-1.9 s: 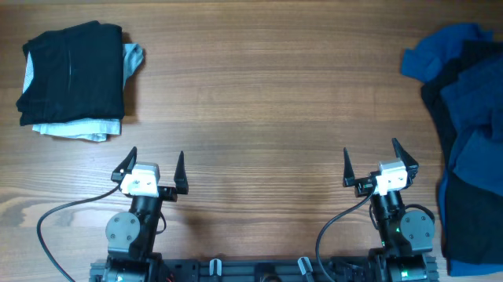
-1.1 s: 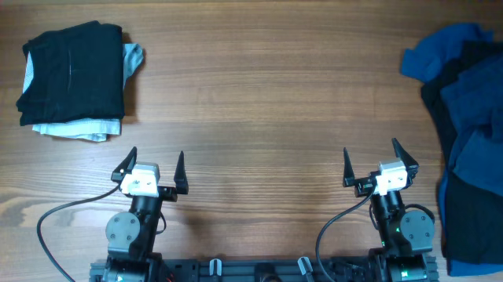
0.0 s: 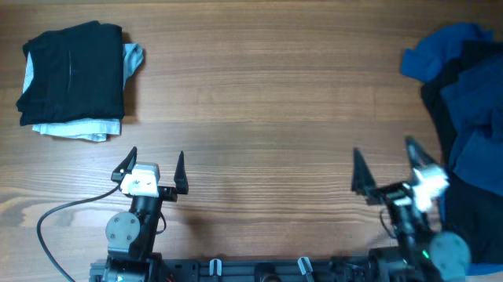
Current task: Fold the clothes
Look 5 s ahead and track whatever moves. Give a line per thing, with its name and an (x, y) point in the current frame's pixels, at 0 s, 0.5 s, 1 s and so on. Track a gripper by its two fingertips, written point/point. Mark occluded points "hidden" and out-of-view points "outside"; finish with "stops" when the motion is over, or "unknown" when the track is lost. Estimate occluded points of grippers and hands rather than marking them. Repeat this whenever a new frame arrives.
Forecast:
navy blue shorts: (481, 124) (481, 124) (481, 124) (481, 124) (481, 124) (481, 124) (481, 124) (481, 124) (476, 115) (440, 85) (300, 99)
robot's right gripper: (357, 148)/(404, 136) (380, 105)/(438, 94) (435, 23)/(486, 25) (454, 66)/(493, 74) (472, 62)/outside (497, 56)/outside (490, 62)/outside (484, 70)/outside outside (437, 3)/(438, 3) (254, 51)/(255, 51)

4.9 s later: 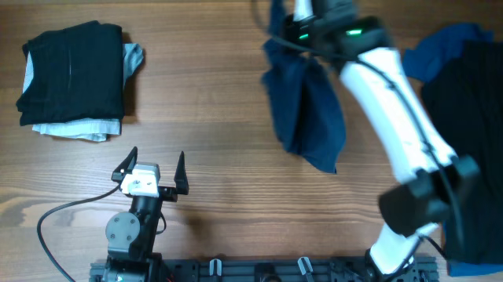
navy blue shorts: (303, 98) (286, 104) (268, 109) stops
robot's left gripper: (136, 148)/(179, 151) (136, 148)/(179, 151) (136, 148)/(179, 151) (136, 148)/(179, 151) (136, 147)/(179, 151) (158, 144)/(198, 158) (165, 121)/(204, 131) (182, 129)/(208, 130) (179, 146)/(203, 143) (177, 144)/(205, 140) (187, 142)/(194, 141)
robot's right gripper: (280, 33)/(280, 33) (193, 85)/(218, 75) (302, 69)/(305, 68) (318, 93)/(320, 92) (337, 80)/(353, 80) (347, 102)/(374, 109) (350, 137)/(376, 147) (354, 150)/(372, 155) (355, 147)/(371, 152) (347, 149)/(363, 154) (350, 149)/(355, 150)

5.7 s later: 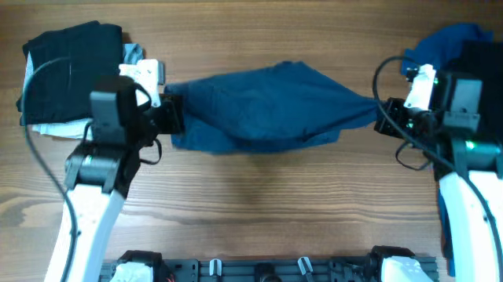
navy blue shorts: (267, 109) (274, 125) (292, 155) (311, 200) (310, 210) (291, 141) (325, 102) (378, 119) (434, 149) (429, 157) (384, 151)
robot's left gripper: (179, 96)/(179, 96) (155, 82)/(155, 82) (130, 100)/(130, 100) (139, 133)/(139, 133) (131, 151)/(131, 151) (104, 95)/(104, 95) (193, 13)/(193, 13) (179, 31)/(179, 31) (242, 4)/(242, 4) (250, 25)/(251, 25) (233, 36)/(245, 33)
robot's right gripper: (379, 109)/(380, 109) (421, 91)/(421, 91) (490, 110)/(490, 110) outside outside outside outside outside outside outside (484, 41)/(484, 41)

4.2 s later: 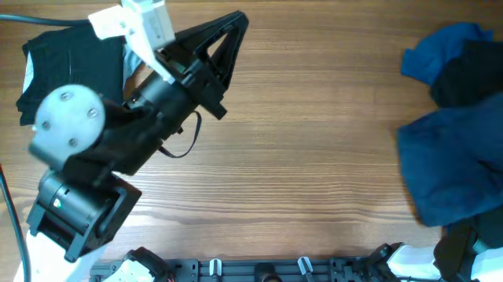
navy blue shorts: (456, 161) (411, 155) (365, 149) (397, 118) (395, 116) (391, 122) (405, 122) (401, 127) (383, 134) stops
robot's left gripper: (240, 14)/(240, 14) (222, 20)/(231, 19) (244, 48)/(249, 45) (226, 63)/(230, 57) (269, 97)/(276, 91) (265, 110)/(272, 99) (270, 110)/(272, 95) (294, 108)/(300, 95) (301, 112)/(305, 102) (274, 101)/(278, 80) (275, 130)/(281, 106)
robot's right gripper: outside outside (481, 48)/(482, 48) (490, 3)/(490, 3) (489, 7)/(490, 7) (492, 4)/(492, 4) outside (489, 18)/(490, 18) (474, 37)/(474, 37) (473, 37)/(474, 37) (476, 34)/(477, 33)

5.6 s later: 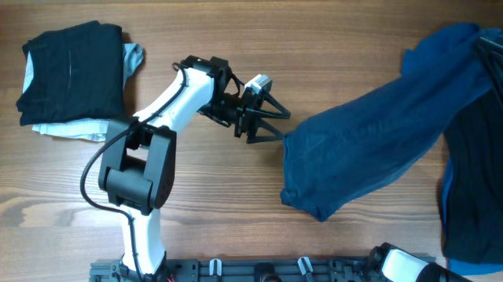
navy blue shorts: (387, 133) (388, 133) (388, 132) (389, 132) (373, 133) (347, 134) (322, 144) (291, 146) (255, 113) (243, 118) (240, 116)
robot's left gripper: (283, 136)/(288, 117) (284, 133)/(288, 119) (294, 149)/(303, 132) (296, 148)/(303, 133) (288, 129)/(288, 129) (195, 62)/(195, 62) (168, 103)/(168, 103) (156, 37)/(157, 37) (203, 18)/(204, 18) (199, 20)/(226, 12) (138, 3)/(141, 1)
robot's right gripper: (476, 33)/(477, 33) (476, 33)/(477, 33) (476, 33)/(477, 33) (476, 33)/(477, 33) (474, 36)/(474, 35) outside outside outside (414, 4)/(414, 4) (326, 46)/(330, 46) (324, 72)/(325, 72)

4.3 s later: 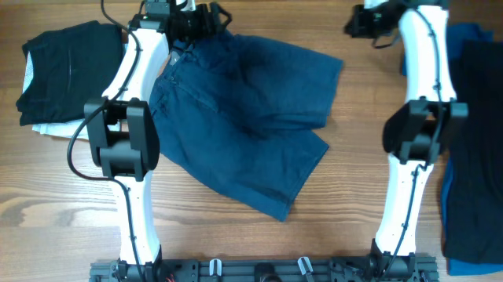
navy blue shorts: (244, 119) (241, 117) (239, 115) (239, 115) (239, 115) (240, 113) (241, 111) stops
robot's left gripper: (207, 24)/(232, 16) outside (125, 22)/(125, 22) (128, 55)/(149, 40) (124, 63)/(153, 41) stops
robot's right gripper: (341, 30)/(341, 30) (329, 62)/(329, 62) (328, 57)/(328, 57) (342, 57)/(357, 60) (334, 64)/(346, 66) (345, 54)/(346, 54) (361, 41)/(361, 42) (347, 47)/(362, 51) (339, 57)/(340, 57) (353, 31)/(353, 31) (371, 47)/(378, 49)

